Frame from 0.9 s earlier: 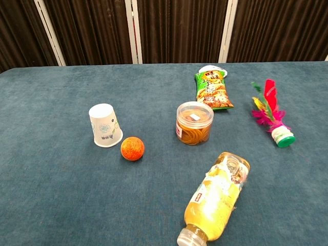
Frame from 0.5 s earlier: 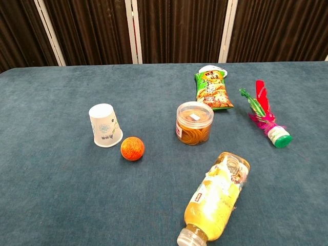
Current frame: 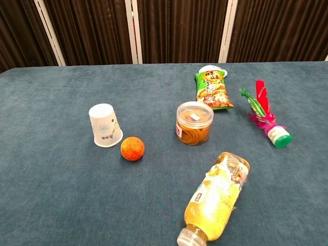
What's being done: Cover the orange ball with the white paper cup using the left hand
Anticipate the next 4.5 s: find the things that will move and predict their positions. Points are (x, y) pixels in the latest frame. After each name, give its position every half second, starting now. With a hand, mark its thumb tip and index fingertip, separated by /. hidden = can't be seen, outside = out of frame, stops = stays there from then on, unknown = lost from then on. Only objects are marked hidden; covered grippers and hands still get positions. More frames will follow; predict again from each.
white paper cup: (106, 126) (106, 126) (106, 126) (106, 126) (107, 126) (113, 115) (128, 122) (130, 135) (134, 146) (134, 146)
left robot hand: outside (44, 120)/(69, 61) (97, 121)/(114, 80) (102, 125)/(115, 92) (108, 123)/(114, 102) (114, 112)/(120, 91) (128, 118)/(137, 95) (128, 132)/(139, 105) (113, 140)/(132, 97) (88, 131)/(108, 79)

